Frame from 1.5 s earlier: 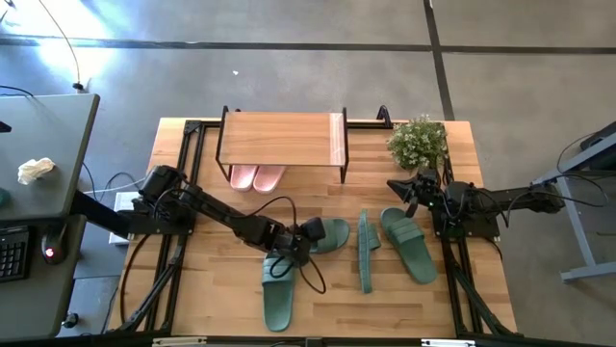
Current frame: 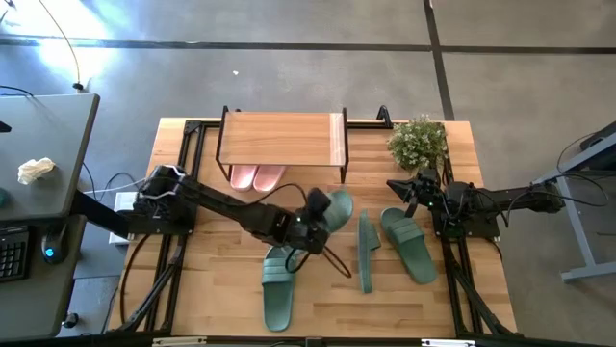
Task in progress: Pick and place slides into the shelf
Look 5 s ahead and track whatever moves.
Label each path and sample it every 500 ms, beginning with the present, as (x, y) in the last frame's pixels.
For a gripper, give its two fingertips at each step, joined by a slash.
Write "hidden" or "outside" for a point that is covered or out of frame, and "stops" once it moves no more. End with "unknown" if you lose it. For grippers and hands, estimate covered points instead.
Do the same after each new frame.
green slide sandal: (320, 224) (304, 229) (312, 249) (322, 222) (324, 203) (324, 196) (324, 190) stops
robot's left gripper: (324, 208)/(323, 209) (310, 208)/(310, 208) (312, 235)/(312, 235) (316, 203)/(316, 203) (318, 187)/(318, 187) (317, 187)/(317, 187) (319, 176)/(319, 176) (320, 169)/(320, 169) (320, 169)/(320, 176) (318, 173)/(317, 184) (314, 177)/(313, 189)

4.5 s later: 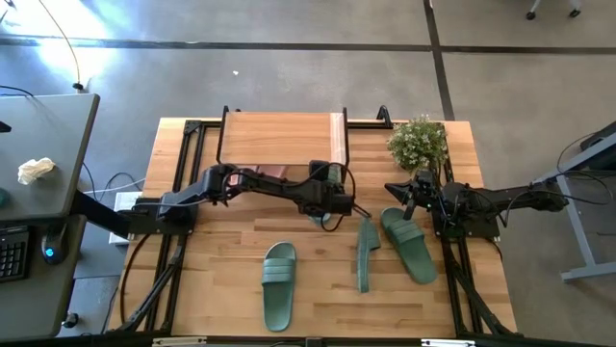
green slide sandal: (324, 187) (323, 187) (323, 186) (322, 186) (322, 186) (322, 186) (324, 181) (326, 171) (326, 165) stops
robot's left gripper: (318, 173)/(317, 184) (314, 177)/(313, 189) (315, 222)/(312, 229) (317, 268)/(316, 268) (314, 248)/(314, 248) (317, 228)/(317, 228) (315, 217)/(315, 217) (314, 201)/(314, 201) (318, 197)/(318, 197) (320, 203)/(320, 203) (313, 224)/(313, 224)

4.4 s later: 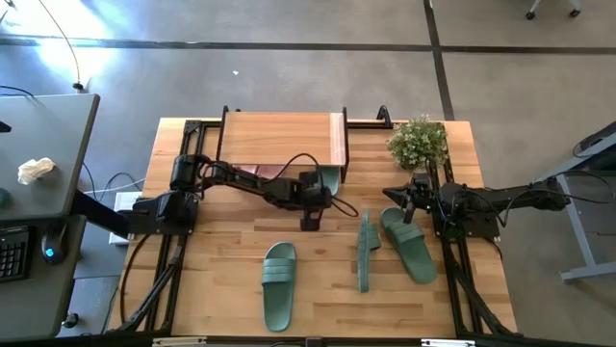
robot's left gripper: (319, 202)/(319, 202) (315, 219)/(315, 219) (306, 252)/(306, 252) (287, 260)/(287, 260) (275, 280)/(274, 280) outside (322, 309)/(322, 309) (284, 273)/(284, 273) (272, 280)/(272, 280) (277, 287)/(277, 287) (272, 280)/(272, 281)

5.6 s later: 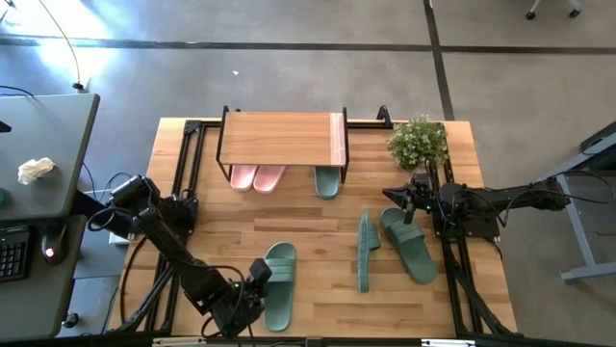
green slide sandal: (278, 286) (278, 286) (277, 279) (277, 272) (281, 254) (289, 230) (298, 213) (300, 196) (300, 187) stops
robot's left gripper: (271, 288)/(268, 293) (276, 274)/(270, 286) (279, 264)/(275, 275) (278, 267)/(278, 268) (280, 232)/(280, 232) (291, 214)/(291, 215) (297, 200)/(297, 200) (298, 181)/(298, 181) (299, 173)/(300, 174) (300, 173)/(300, 179) (300, 180)/(299, 191)

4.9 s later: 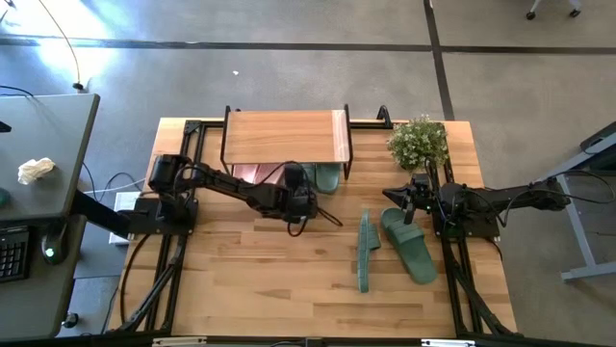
robot's left gripper: (302, 179)/(301, 190) (291, 192)/(291, 202) (274, 265)/(274, 266) (286, 281)/(286, 281) (290, 275)/(290, 275) (296, 253)/(296, 253) (300, 251)/(300, 251) (301, 251)/(301, 251) (299, 245)/(299, 245) stops
robot's right gripper: (382, 191)/(382, 191) (382, 192)/(382, 192) (382, 192)/(382, 192) (382, 191)/(382, 191) (387, 179)/(387, 179) (421, 134)/(421, 134) (398, 85)/(405, 83) (360, 97)/(366, 97) (345, 111)/(351, 111) (347, 113)/(353, 113) (343, 119)/(349, 118)

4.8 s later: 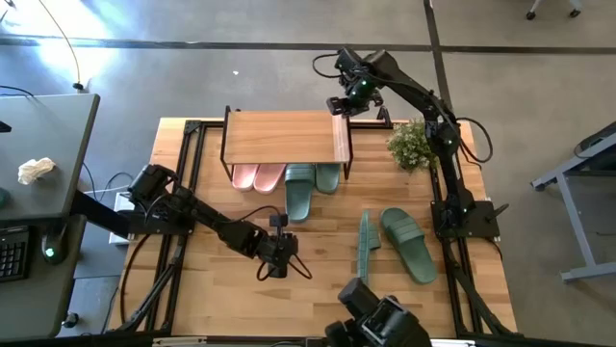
green slide sandal: (299, 185) (299, 185) (299, 184) (300, 177) (301, 170) stops
robot's left gripper: (294, 245)/(294, 245) (295, 232)/(295, 232) (296, 221)/(296, 221) (299, 211)/(299, 211) (300, 203)/(300, 203) (302, 205)/(303, 205) (305, 212)/(305, 212) (295, 237)/(295, 237) (292, 244)/(292, 244) (292, 240)/(292, 240) (294, 224)/(294, 224)
robot's right gripper: (343, 118)/(349, 117) (343, 119)/(349, 118) (345, 119)/(347, 118) (344, 119)/(346, 118) (343, 120)/(346, 120) (343, 122)/(345, 121) (343, 122)/(345, 121) (343, 122)/(346, 122) (344, 123)/(352, 121) (352, 115)/(360, 112) (358, 109)/(360, 108)

